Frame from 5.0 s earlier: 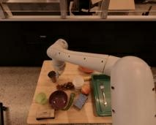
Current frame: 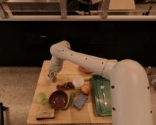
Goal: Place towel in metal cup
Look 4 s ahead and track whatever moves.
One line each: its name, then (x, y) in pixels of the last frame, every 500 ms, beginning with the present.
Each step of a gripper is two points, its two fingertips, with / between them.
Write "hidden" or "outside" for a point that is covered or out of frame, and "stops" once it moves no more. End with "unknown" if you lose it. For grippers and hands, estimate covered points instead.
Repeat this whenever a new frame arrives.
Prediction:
robot's right gripper: (52, 76)/(51, 75) (52, 76)/(51, 75) (51, 74)/(50, 74) (49, 73)/(48, 73) (49, 73)/(48, 72) (49, 73)/(48, 72) (52, 74)/(47, 71) (56, 75)/(43, 68) (57, 76)/(43, 69)

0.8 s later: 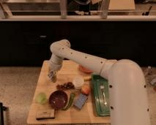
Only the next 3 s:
robot's right gripper: (51, 75)/(50, 75) (49, 74)/(48, 73) (49, 73)/(48, 73) (49, 73)/(48, 72) (51, 73)/(48, 71) (55, 75)/(45, 69) (57, 76)/(43, 69)

